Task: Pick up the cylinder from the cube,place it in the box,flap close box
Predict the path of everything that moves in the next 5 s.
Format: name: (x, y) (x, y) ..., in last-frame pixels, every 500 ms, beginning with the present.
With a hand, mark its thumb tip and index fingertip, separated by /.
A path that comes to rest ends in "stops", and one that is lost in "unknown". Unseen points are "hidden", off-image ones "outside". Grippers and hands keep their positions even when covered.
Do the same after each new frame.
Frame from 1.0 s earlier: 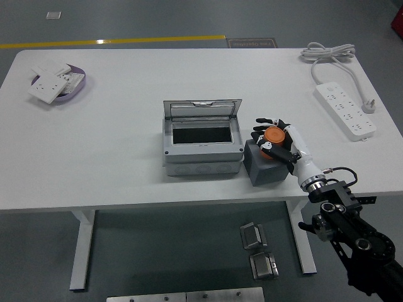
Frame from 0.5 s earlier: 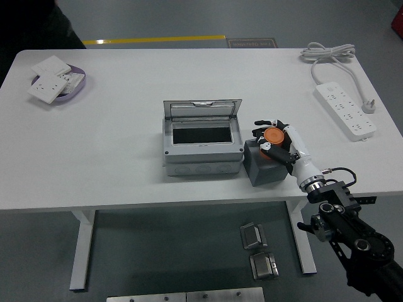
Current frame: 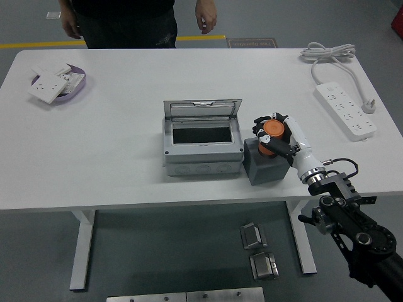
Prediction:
orange cylinder: (272, 137) (254, 113) (198, 128) (194, 127) (200, 125) hidden hidden hidden hidden hidden hidden
transparent hinged box lid: (202, 109) (202, 109) (201, 104) (201, 103) (201, 103) (201, 104) (201, 103) (201, 103) (201, 104) (202, 109) (202, 124)
black and white robot hand: (257, 131)/(254, 121) (237, 113)/(232, 103) (179, 138)/(182, 111) (178, 138)/(175, 113) (185, 136)/(181, 112) (184, 138)/(181, 118) (169, 123)/(176, 107) (189, 83)/(196, 68) (196, 92)/(203, 80) (191, 110)/(196, 95) (186, 128)/(190, 113)
human hand on the left: (80, 33)/(79, 38) (89, 31)/(87, 37) (137, 14)/(140, 18) (132, 18)/(134, 21) (136, 23)/(139, 25) (137, 26)/(137, 29) (138, 26)/(137, 30) (137, 27)/(136, 31) (137, 28)/(135, 31) (137, 27)/(135, 31) (134, 22)/(134, 25)
human hand on the right: (201, 28)/(204, 33) (182, 48)/(184, 54) (189, 87)/(194, 98) (184, 77)/(186, 86) (189, 89)/(194, 102) (191, 89)/(196, 106) (191, 86)/(196, 110) (191, 85)/(197, 112) (191, 85)/(197, 113) (191, 85)/(196, 110) (191, 86)/(196, 108)

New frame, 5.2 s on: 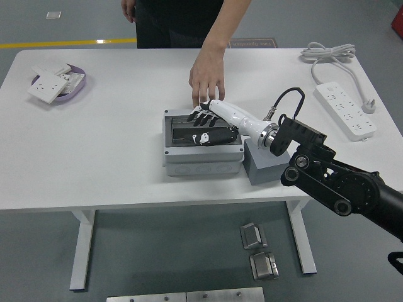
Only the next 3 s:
black and white robot hand: (184, 136)/(188, 120) (221, 111)/(225, 94) (297, 76)/(301, 64) (340, 58)/(345, 46) (341, 60)/(348, 46) (336, 65)/(344, 49) (338, 64)/(346, 48)
human hand on the right: (191, 86)/(196, 108) (116, 54)/(123, 62) outside outside outside outside outside

